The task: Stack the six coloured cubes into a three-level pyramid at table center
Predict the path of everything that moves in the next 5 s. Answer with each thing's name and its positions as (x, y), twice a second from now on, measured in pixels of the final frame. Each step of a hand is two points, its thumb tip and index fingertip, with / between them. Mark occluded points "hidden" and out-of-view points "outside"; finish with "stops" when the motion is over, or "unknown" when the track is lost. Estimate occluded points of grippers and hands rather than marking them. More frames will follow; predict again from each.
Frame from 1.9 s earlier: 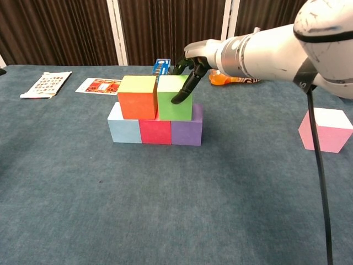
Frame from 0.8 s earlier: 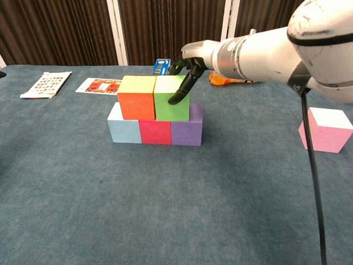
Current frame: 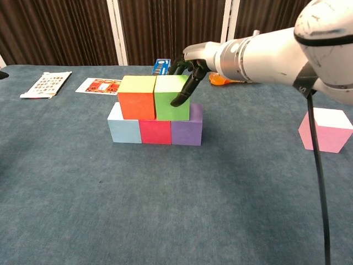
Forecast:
pink cube: (325, 130) (325, 130) (325, 130) (325, 130) (320, 120) (266, 70) (188, 49) (156, 62) (153, 64) (150, 66) (149, 67)
left robot hand: (0, 124)/(9, 76) (0, 110)/(8, 62) (0, 108)/(11, 59) (0, 118)/(15, 69) (0, 120)/(16, 71) (3, 123)/(22, 75) (5, 128)/(26, 82) (4, 134)/(24, 88) (5, 137)/(25, 91) (5, 140)/(24, 93) (5, 142)/(23, 95)
right robot hand: (172, 105)/(168, 78) (269, 95)/(261, 60) (328, 106)/(317, 69) (331, 134)/(319, 105) (329, 127)/(322, 100) (278, 76)/(267, 46) (198, 54)/(190, 25) (159, 65)/(160, 38) (155, 67)/(157, 38) (152, 69)/(156, 41) (152, 70)/(156, 42)

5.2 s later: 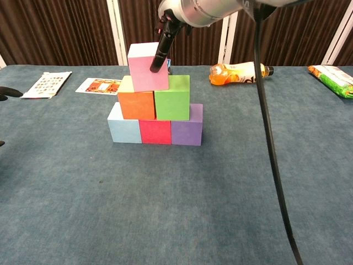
left robot hand: (5, 142)/(23, 96) (16, 134)/(35, 90) (38, 137)/(61, 100) (57, 161)/(80, 129) (80, 164)/(101, 130) (90, 165)/(110, 131) (100, 164)/(115, 130) (99, 166)/(116, 132) (89, 154)/(109, 119) (85, 138)/(105, 101) (99, 142)/(121, 105)
right robot hand: (152, 71)/(156, 42) (161, 61)/(162, 24) (222, 73)/(218, 40) (252, 103)/(237, 98) (223, 109)/(210, 114) (223, 115)/(209, 120) (215, 115)/(206, 121) (218, 115)/(207, 121) (225, 96)/(210, 103) (224, 76)/(206, 86) (217, 81)/(199, 91)

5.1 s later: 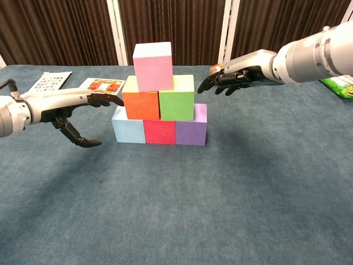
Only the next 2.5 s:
left robot hand: (101, 142)/(124, 105) (106, 143)/(127, 107) (104, 144)/(125, 107) (85, 136)/(107, 98) (26, 116)/(44, 75) outside
right robot hand: (216, 82)/(198, 92) (210, 83)/(195, 93) (208, 84)/(193, 93) (232, 77)/(213, 83) (291, 59)/(267, 59) outside

